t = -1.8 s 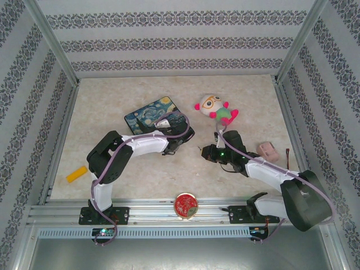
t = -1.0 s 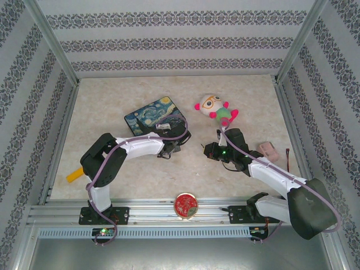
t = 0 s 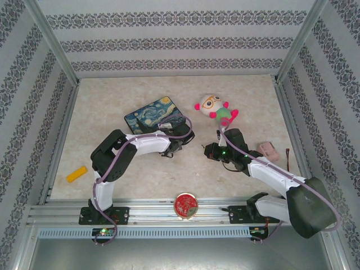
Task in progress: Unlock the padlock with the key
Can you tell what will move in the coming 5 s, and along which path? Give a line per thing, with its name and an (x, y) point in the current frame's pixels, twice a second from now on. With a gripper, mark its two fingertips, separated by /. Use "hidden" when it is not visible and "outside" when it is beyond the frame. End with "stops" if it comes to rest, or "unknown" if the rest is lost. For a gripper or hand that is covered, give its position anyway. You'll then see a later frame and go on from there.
Starry Night tin box: (156, 120) (156, 120) (156, 120) (158, 122) (161, 122) stops
key with yellow head: (204, 147) (204, 148) (202, 148) (200, 151) (197, 154) (194, 155) (192, 153) stops
robot's left gripper: (162, 146)/(171, 144) (163, 148)/(170, 147) (165, 148)/(170, 147) (173, 150)/(178, 148) (180, 149)/(184, 146) (183, 147)/(187, 145) stops
robot's right gripper: (204, 150)/(205, 151) (204, 151)/(204, 151) (203, 150)/(203, 150) (199, 156)/(199, 156) (198, 158)/(198, 158) (194, 159)/(194, 159) (193, 156)/(193, 156) (190, 154)/(190, 154) (189, 152)/(189, 152) (192, 154)/(192, 154) (192, 156)/(192, 156)

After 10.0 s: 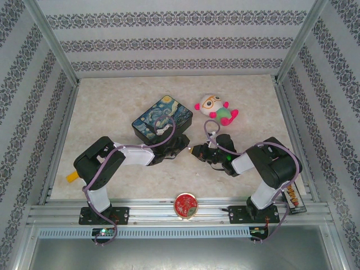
key with yellow head: (191, 150) (191, 149) (192, 148) (190, 149) (191, 151) (195, 152) (199, 154) (207, 151) (215, 150) (218, 152) (218, 153)
robot's left gripper: (184, 144)/(187, 141) (184, 144)/(187, 141) (185, 144)/(188, 141) (184, 144)/(187, 141) (185, 146)/(187, 143) (187, 148)/(189, 146) (184, 151)/(190, 145) (178, 149)/(188, 143) (179, 149)/(190, 144) (176, 151)/(186, 148) (178, 150)/(188, 148)
robot's right gripper: (190, 150)/(190, 150) (191, 150)/(191, 150) (192, 149)/(192, 149) (189, 150)/(189, 151) (191, 152)/(191, 152) (195, 153)/(195, 153) (200, 155)/(200, 155) (205, 153)/(205, 153) (216, 152)/(216, 152) (218, 155)/(218, 155) (219, 154)/(219, 154)

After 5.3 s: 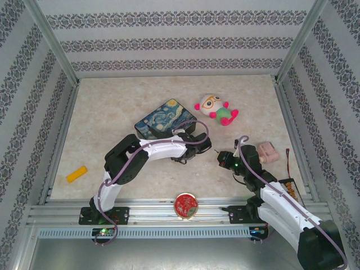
Starry Night tin box: (166, 123) (166, 123) (166, 123) (166, 123) (167, 124) (168, 123) (168, 121) (165, 121) (161, 121) (159, 120) (159, 118)
key with yellow head: (218, 152) (218, 152) (217, 152) (215, 152) (210, 154) (205, 153) (200, 152) (202, 152) (205, 152) stops
robot's left gripper: (174, 153)/(183, 151) (174, 151)/(183, 149) (175, 149)/(182, 148) (180, 149)/(185, 148) (183, 151)/(187, 149) (188, 147)/(191, 145) (190, 144)/(193, 141) (188, 145)/(191, 143) (164, 153)/(171, 150) (145, 144)/(159, 142) (149, 141)/(165, 141)
robot's right gripper: (218, 154)/(219, 154) (218, 154)/(218, 154) (218, 154)/(218, 154) (215, 153)/(215, 153) (211, 154)/(212, 154) (200, 159)/(200, 159) (198, 154)/(198, 154) (204, 152)/(204, 152) (207, 151)/(208, 151) stops

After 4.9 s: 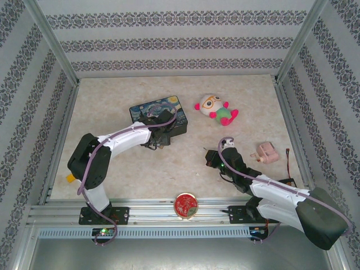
key with yellow head: (207, 150) (206, 151) (206, 151) (205, 151) (203, 151) (201, 152) (192, 157) (188, 157) (187, 155) (186, 153) (187, 152)
small brass padlock: (161, 145) hidden hidden hidden hidden (168, 150) (174, 149) (179, 147) (180, 146) stops
robot's left gripper: (148, 141)/(163, 140) (155, 146)/(170, 147) (159, 142)/(169, 143) (160, 143)/(169, 144) (159, 143)/(164, 143) (164, 148)/(169, 146) (172, 149)/(176, 146) (176, 146)/(180, 143) stops
robot's right gripper: (207, 152)/(207, 152) (207, 153)/(207, 153) (207, 153)/(207, 153) (207, 153)/(207, 153) (207, 153)/(207, 153) (202, 154)/(203, 154) (193, 159)/(193, 159) (188, 159)/(188, 159) (188, 157)/(189, 157) (187, 153)/(187, 153) (187, 153)/(187, 153)

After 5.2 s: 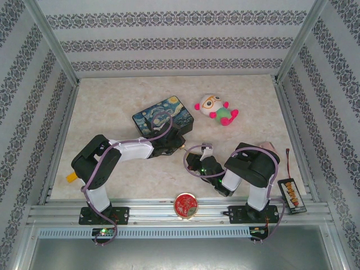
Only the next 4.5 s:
key with yellow head: (187, 151) (187, 151) (187, 150) (186, 148) (186, 147) (186, 147) (186, 147) (185, 145) (185, 143) (184, 141)
robot's left gripper: (179, 144)/(182, 141) (179, 144)/(182, 141) (179, 144)/(183, 141) (179, 143)/(183, 141) (179, 143)/(183, 140) (180, 143)/(183, 140) (176, 150)/(188, 142) (168, 144)/(183, 136) (171, 143)/(181, 138) (173, 140)/(180, 136)
robot's right gripper: (188, 153)/(188, 153) (188, 152)/(189, 152) (187, 151)/(187, 151) (187, 150)/(187, 150) (184, 148)/(185, 148) (185, 148)/(185, 148) (185, 146)/(185, 146) (185, 145)/(185, 145) (184, 143)/(184, 144) (183, 141)/(183, 141)

